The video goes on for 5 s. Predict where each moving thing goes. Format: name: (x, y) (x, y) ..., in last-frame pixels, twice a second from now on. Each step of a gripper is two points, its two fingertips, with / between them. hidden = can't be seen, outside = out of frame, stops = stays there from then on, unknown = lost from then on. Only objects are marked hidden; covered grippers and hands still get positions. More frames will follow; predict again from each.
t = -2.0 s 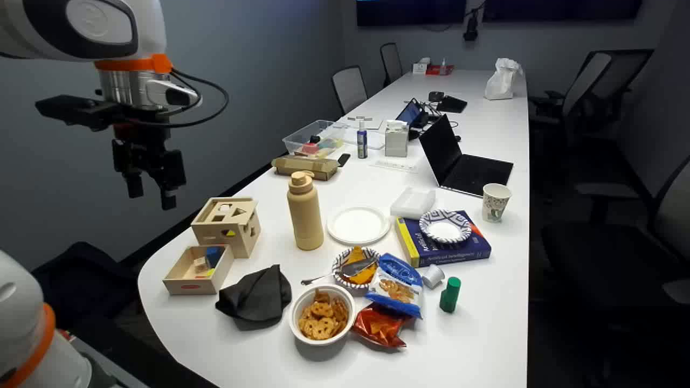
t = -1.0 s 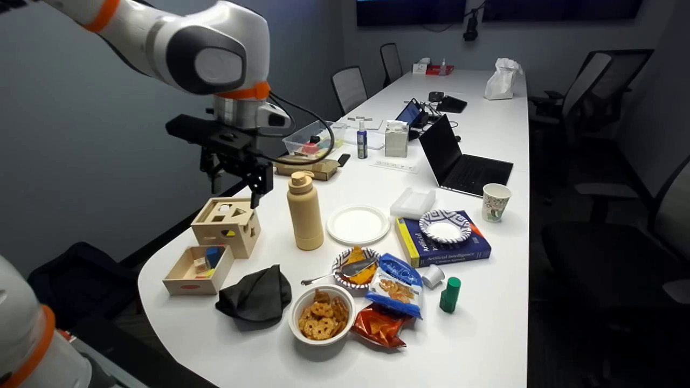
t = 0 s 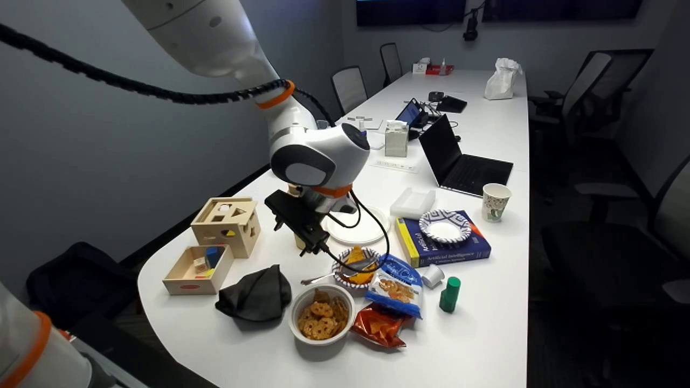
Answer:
metal knife: (345, 269) (345, 269) (345, 269) (345, 269) (345, 270) (344, 270) (342, 270) (339, 267) (335, 260) (323, 252) (317, 244)
gripper: (301, 254)/(278, 231) (317, 268)/(297, 244) (324, 280)/(307, 254) (324, 281)/(310, 255) (323, 286)/(310, 260) (323, 286)/(310, 261) (318, 281)/(313, 271) (314, 278)/(314, 277) (314, 275)/(313, 275) (294, 263)/(294, 262) (293, 252)/(293, 252)

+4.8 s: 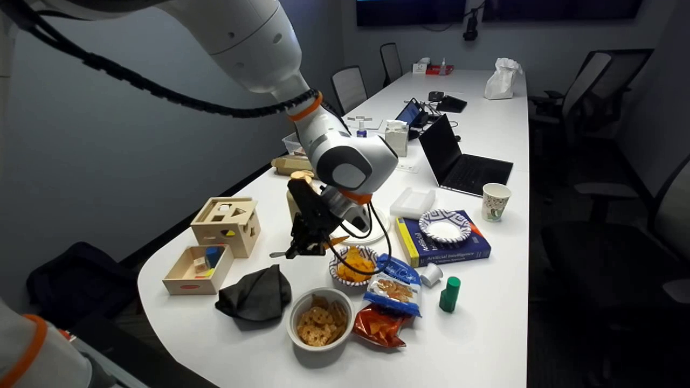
metal knife: (314, 247) (322, 240) (326, 255) (331, 256) (334, 257) (330, 256) (322, 254) (320, 254) (315, 256) (304, 255) (312, 252)
patterned paper bowl of chips: (354, 266) (354, 266) (354, 266) (354, 266) (354, 266) (352, 268) (348, 271) (347, 271) (344, 272) (337, 270) (335, 269)
gripper: (289, 258)/(289, 257) (298, 247)/(297, 247) (302, 261)/(301, 260) (308, 266)/(307, 266) (314, 258)/(314, 257) (311, 263)/(310, 263) (298, 256)/(298, 255) (301, 257)/(301, 256) (298, 258)/(297, 258) (286, 256)/(285, 256) (292, 254)/(291, 254)

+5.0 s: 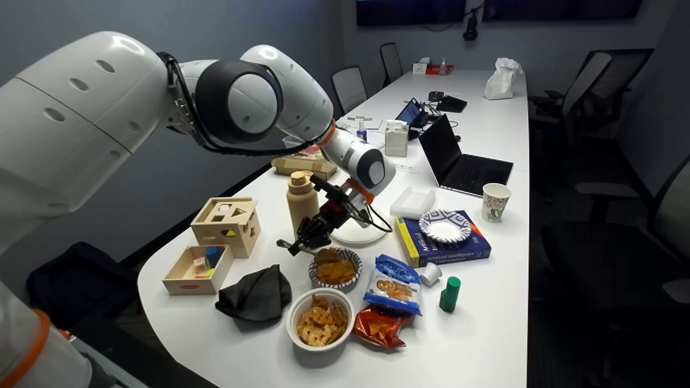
metal knife: (312, 252) (315, 254) (302, 257) (303, 254) (309, 254) (308, 254) (310, 252) (318, 254) (326, 254) (317, 248) (290, 265)
patterned paper bowl of chips: (335, 269) (336, 269) (330, 272) (332, 265) (340, 265) (341, 264) (341, 260) (348, 261) stops
gripper: (292, 254)/(291, 254) (298, 257)/(297, 257) (282, 256)/(282, 255) (282, 254)/(281, 254) (292, 254)/(292, 254) (290, 256)/(290, 256) (290, 252)/(289, 252) (299, 257)/(298, 256) (302, 257)/(302, 256) (297, 247)/(297, 246) (258, 262)/(258, 261)

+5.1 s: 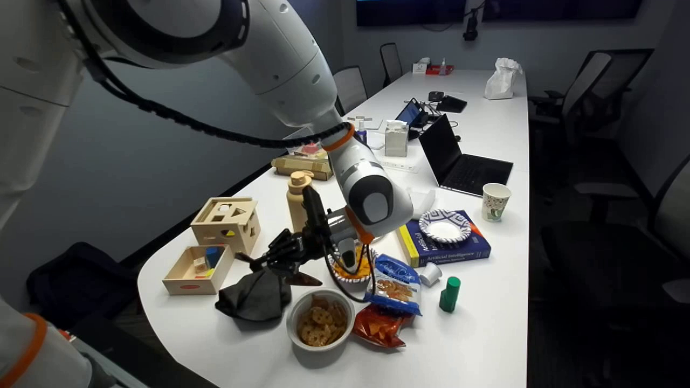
metal knife: (282, 271) (279, 282) (276, 293) (275, 302) (290, 300) (298, 299) (287, 295) (284, 288) (286, 286) (284, 288) (281, 290)
gripper: (252, 270)/(252, 269) (232, 293)/(233, 292) (245, 295)/(246, 294) (248, 300)/(249, 299) (256, 295)/(257, 294) (264, 294)/(264, 293) (256, 292)/(256, 291) (253, 282)/(253, 281) (265, 286)/(265, 285) (258, 298)/(258, 297) (255, 288)/(255, 287)

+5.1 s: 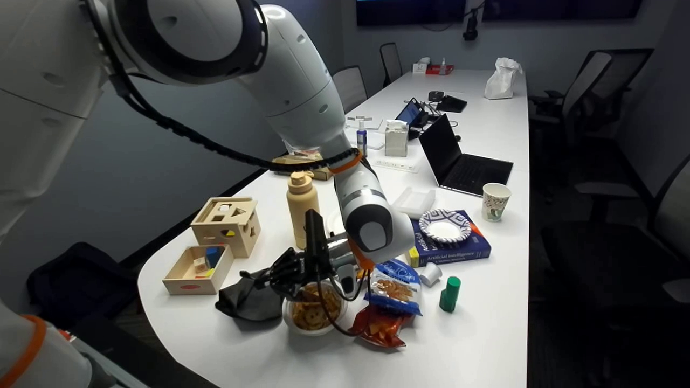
metal knife: (280, 290) (279, 291) (277, 292) (278, 288) (284, 281) (286, 285) (282, 296) (287, 287) (293, 296) (295, 293) (298, 289)
gripper: (256, 287)/(256, 286) (264, 286)/(264, 285) (256, 289)/(256, 289) (248, 280)/(248, 279) (257, 276)/(257, 275) (268, 281)/(268, 280) (257, 286)/(258, 285) (260, 280)/(261, 279) (268, 286)/(268, 285) (259, 284)/(260, 283) (272, 282)/(272, 281)

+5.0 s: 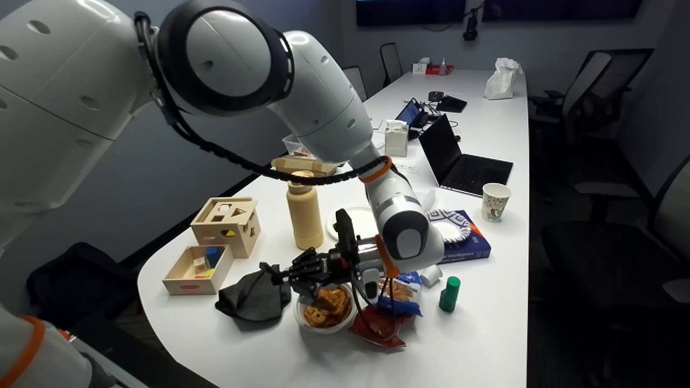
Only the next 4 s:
metal knife: (298, 289) (305, 261) (319, 212) (340, 210) (344, 216) (342, 224) (344, 232) (347, 241) (348, 246)
gripper: (272, 282)/(272, 281) (279, 261)/(279, 260) (294, 221)/(294, 220) (324, 225)/(323, 225) (333, 228)/(332, 228) (330, 235)/(329, 234) (333, 241)/(331, 239) (345, 241)/(331, 231) (351, 231)/(331, 216)

